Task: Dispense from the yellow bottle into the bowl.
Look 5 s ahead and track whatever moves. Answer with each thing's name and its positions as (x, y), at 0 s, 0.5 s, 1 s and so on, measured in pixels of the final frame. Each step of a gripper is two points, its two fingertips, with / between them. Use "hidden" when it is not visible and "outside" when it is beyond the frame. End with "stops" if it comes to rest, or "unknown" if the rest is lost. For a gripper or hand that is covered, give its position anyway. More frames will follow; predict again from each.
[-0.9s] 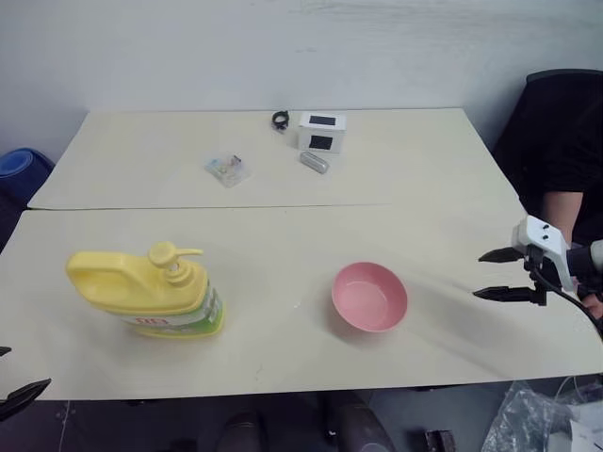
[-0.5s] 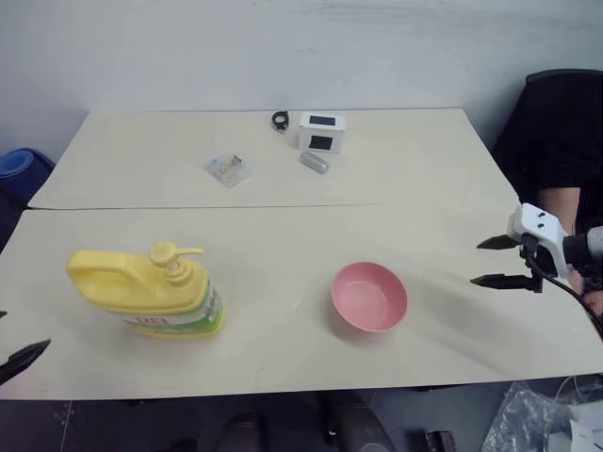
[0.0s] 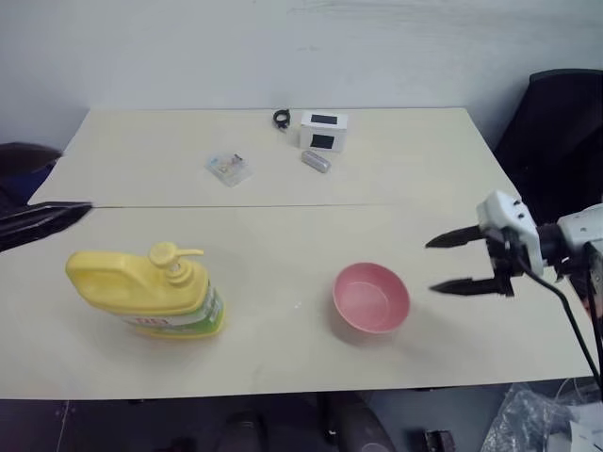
pink bowl: (369, 297) (369, 297) (370, 296) (365, 284) (332, 245) (270, 244) (231, 237) (220, 233) (214, 238) (208, 240) (206, 242)
left gripper: (63, 153)/(93, 205) (207, 313)/(191, 393) (223, 310)/(209, 387) (220, 279)/(216, 353) (183, 177)/(200, 230) (170, 220)/(176, 238) (163, 234)/(165, 239) (161, 237)/(164, 241) (160, 241)/(163, 245) (165, 243)/(168, 246) (169, 243)/(172, 247)
right gripper: (425, 246)/(429, 288) (380, 305)/(383, 356) (363, 323)/(361, 347) (357, 310)/(353, 318) (336, 272)/(331, 282) (286, 271)/(286, 283) (255, 265)/(257, 278) (247, 262)/(249, 275) (242, 267)/(245, 279) (237, 269)/(240, 280) (236, 271)/(239, 283)

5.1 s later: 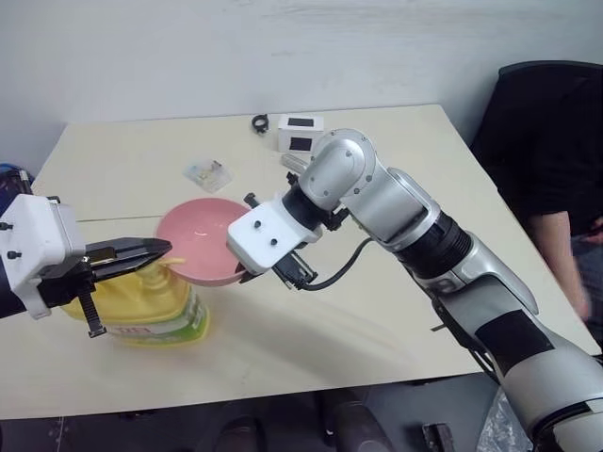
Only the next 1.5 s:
pink bowl: (206, 242) (253, 248) (300, 254) (329, 256)
left gripper: (170, 243)/(172, 247) (141, 250)/(148, 284) (112, 257)/(124, 321) (97, 270)/(110, 352)
right gripper: (236, 271)/(238, 283) (274, 276)/(276, 286) (312, 281)/(313, 289) (333, 281)/(337, 292)

